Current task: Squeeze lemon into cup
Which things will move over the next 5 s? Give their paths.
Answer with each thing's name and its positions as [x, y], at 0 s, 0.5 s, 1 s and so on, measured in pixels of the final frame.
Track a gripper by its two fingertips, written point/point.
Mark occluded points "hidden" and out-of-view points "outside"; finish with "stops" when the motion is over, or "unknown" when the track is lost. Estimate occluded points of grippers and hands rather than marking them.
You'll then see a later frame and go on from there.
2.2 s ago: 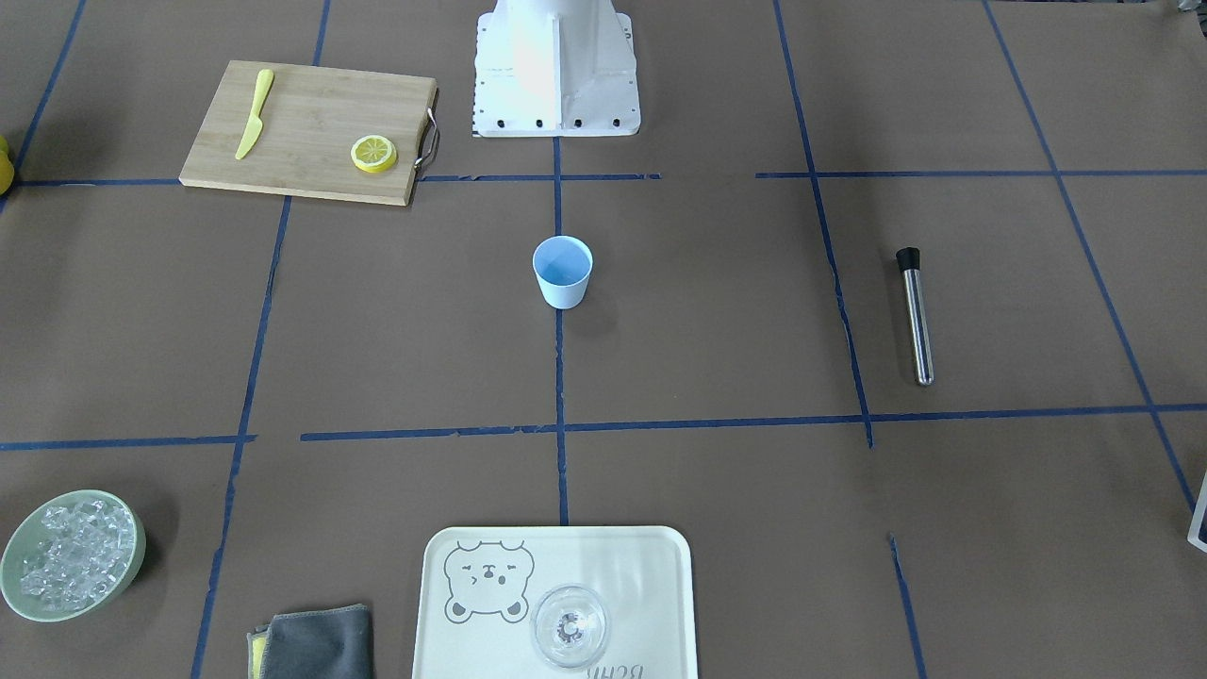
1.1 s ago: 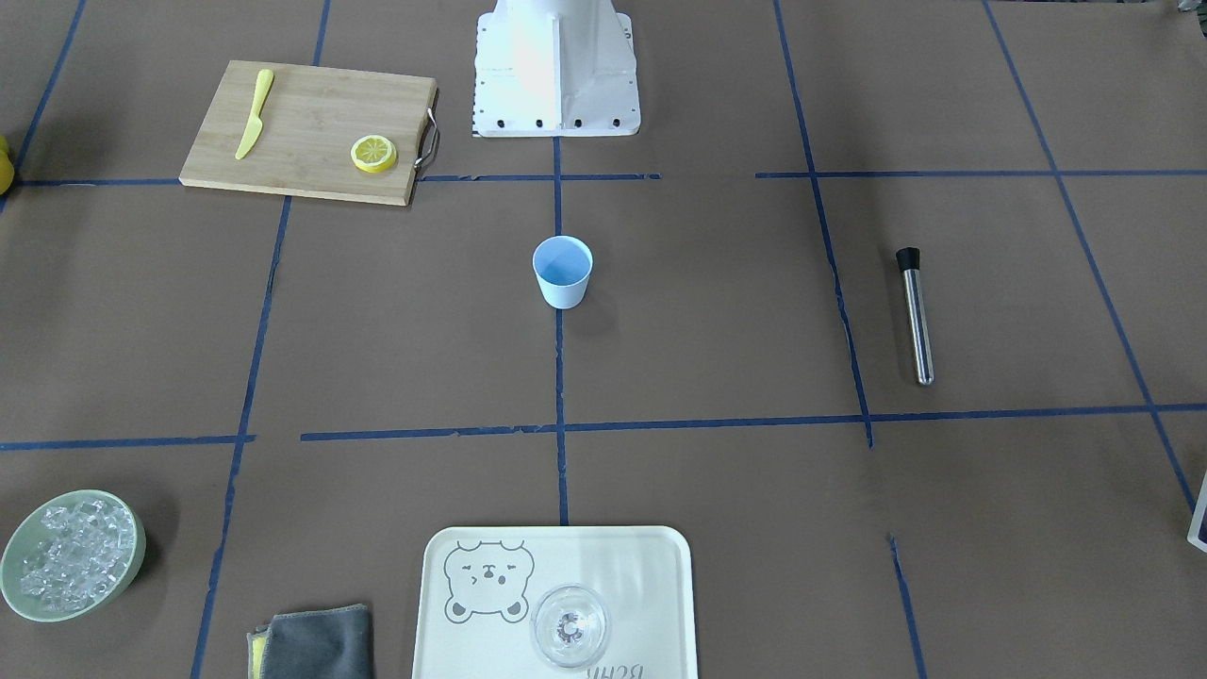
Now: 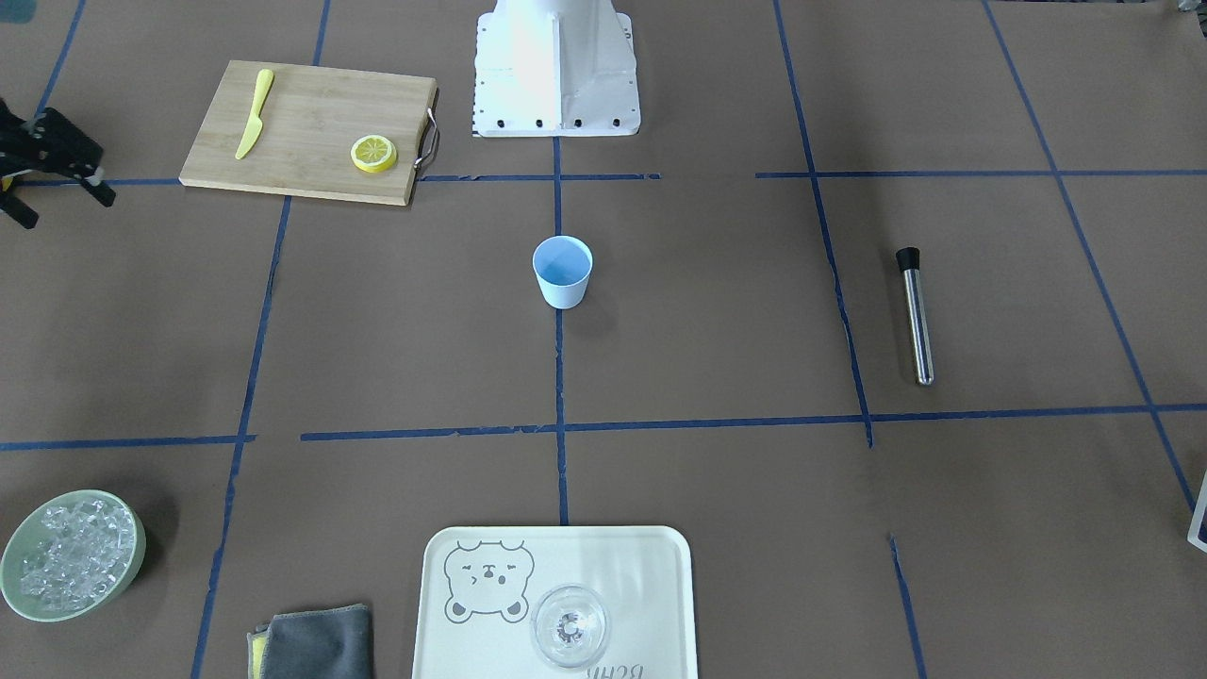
robot's right gripper: [94, 206]/[22, 227] [260, 172]/[192, 186] [362, 145]/[298, 152] [410, 151]/[349, 156] [413, 150]/[353, 154] [401, 151]/[342, 155] [401, 151]/[344, 155] [400, 155]/[347, 157] stops

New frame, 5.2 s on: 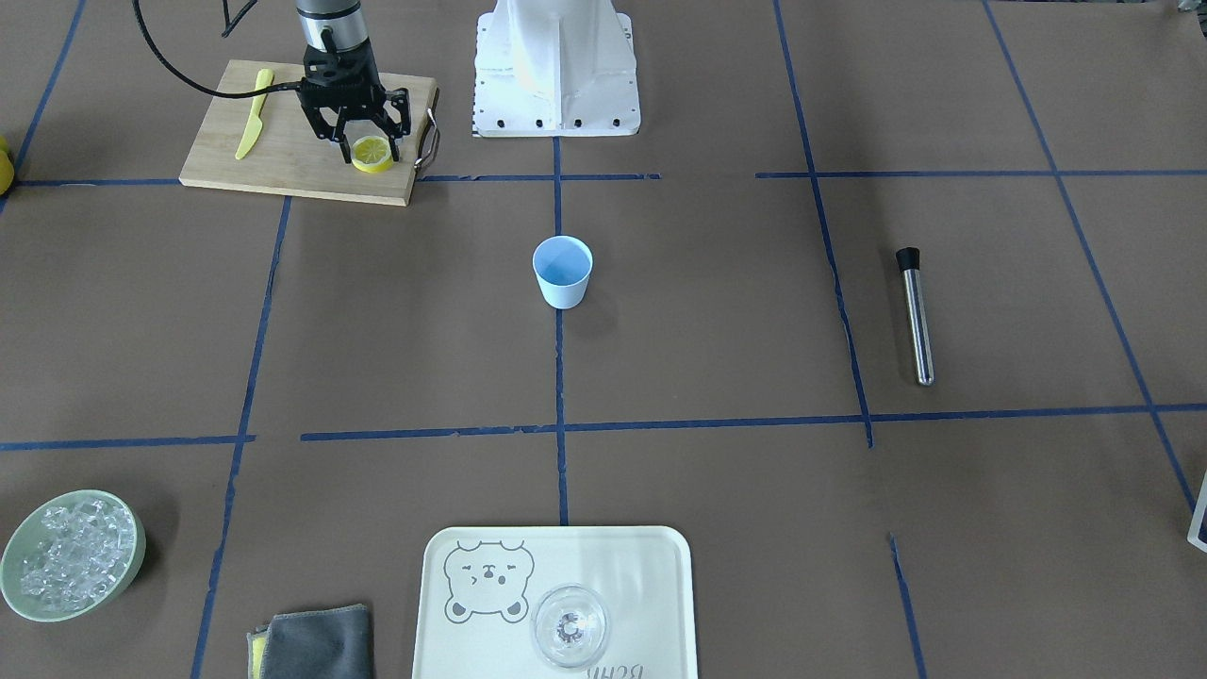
yellow lemon slice: [372, 151] [373, 140] [374, 130] [380, 122] [416, 131] [462, 154] [524, 199] [557, 238] [559, 254] [561, 271] [562, 279]
robot's right gripper: [394, 160]/[351, 162] [394, 160]/[354, 162] [401, 143]/[362, 147] [399, 130]/[360, 133] [427, 140]/[395, 141] [481, 166]/[447, 165] [542, 216]/[506, 214] [575, 258]/[543, 256] [582, 258]/[547, 257] [600, 246]/[530, 245] [544, 247]/[470, 256]

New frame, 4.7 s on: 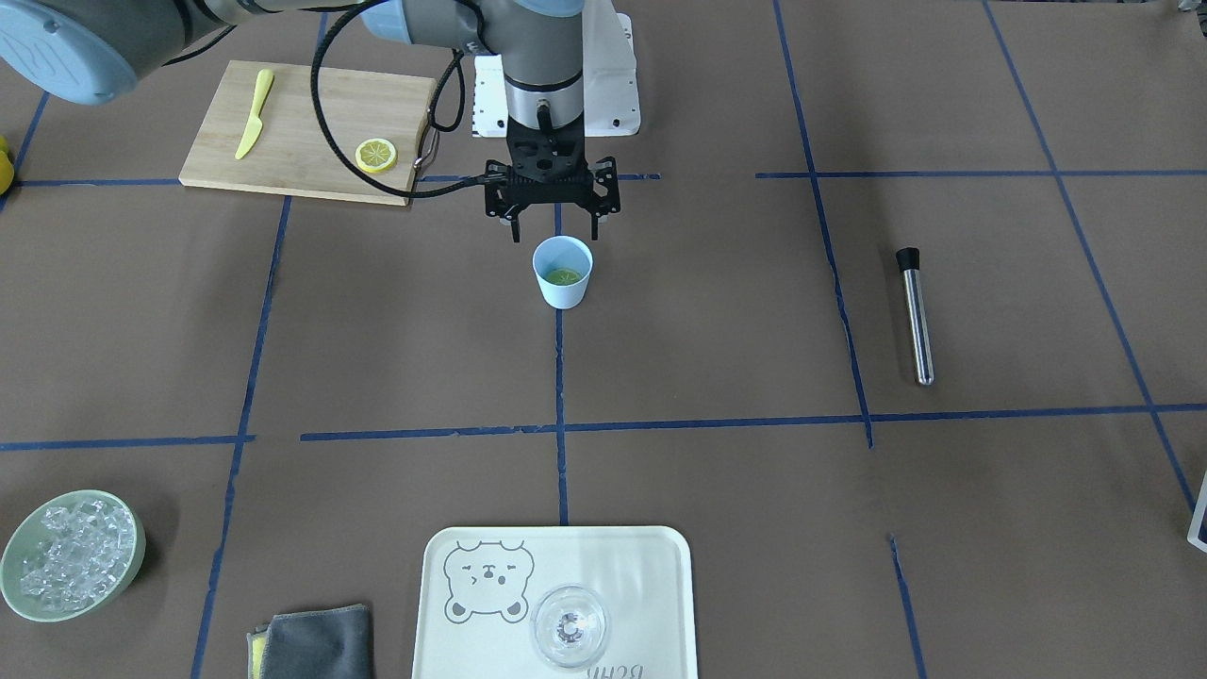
steel muddler with black tip: [915, 315] [915, 315] [915, 315] [915, 315] [915, 315] [915, 315] [915, 315] [915, 315] [915, 315] [904, 315] [889, 316]
robot's left gripper: outside outside outside outside outside [1163, 325]/[1081, 303] [1033, 339]/[965, 330] [972, 351]/[911, 342] [945, 357]/[894, 348] [926, 360]/[902, 355] [912, 354]/[893, 349]
robot's right gripper: [591, 238]/[520, 241] [472, 264]/[393, 281] [205, 304]/[115, 339] outside outside stops

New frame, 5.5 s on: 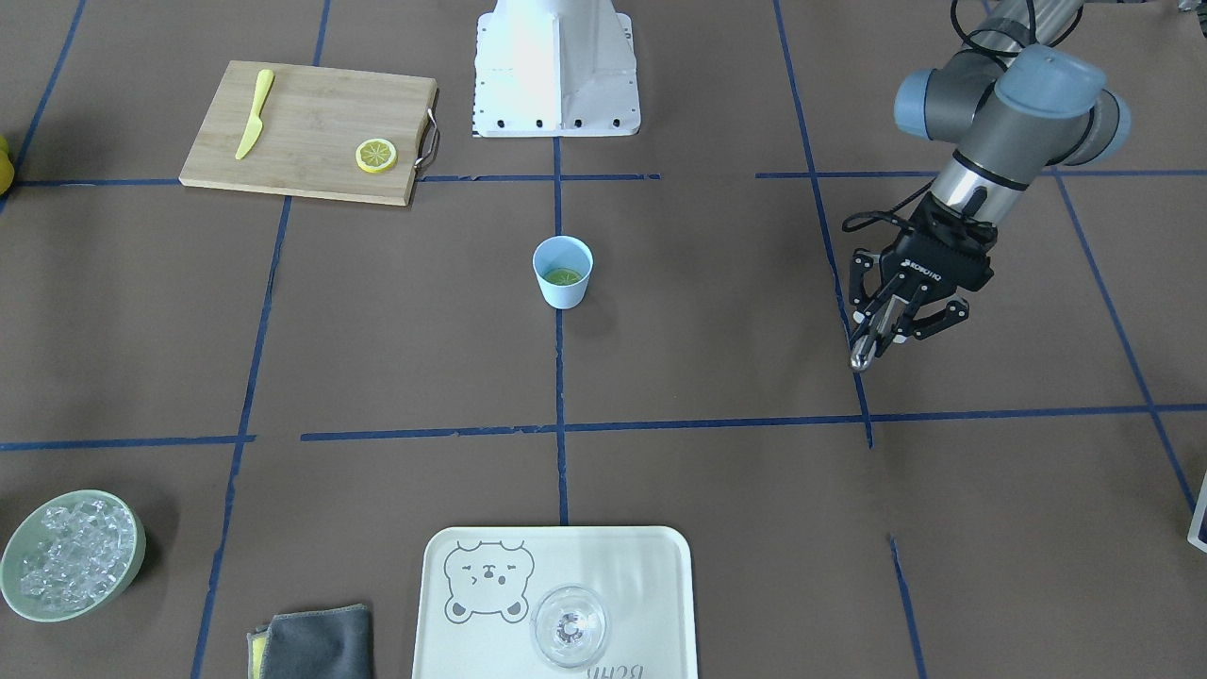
steel muddler with black tip: [875, 317] [776, 285] [677, 254] [609, 240] [587, 251] [565, 261] [571, 273] [603, 285] [657, 294] [784, 293] [910, 292]
robot's left gripper: [875, 354]/[855, 343] [848, 352]/[824, 337] [679, 269]/[660, 248] [577, 252]/[560, 232] [550, 265]/[533, 247] [553, 281]/[537, 265] [534, 253]/[517, 236] [540, 251]/[522, 231] [682, 329]/[663, 311] [860, 323]/[840, 313] [924, 335]/[905, 332]

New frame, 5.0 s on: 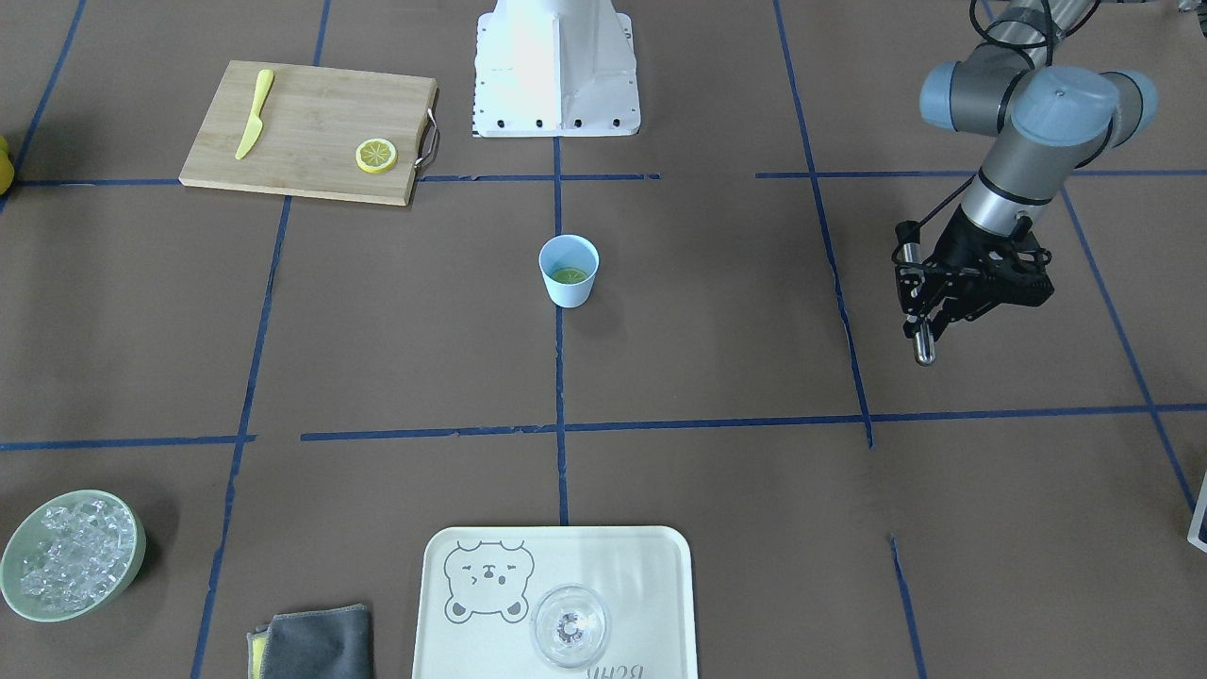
steel muddler with black tip: [917, 292] [926, 307] [933, 318] stops
robot's left gripper: [926, 337]/[906, 334] [944, 355]/[925, 354] [951, 360]/[931, 360] [976, 354]/[915, 353] [1060, 348]/[984, 334] outside outside outside outside stops

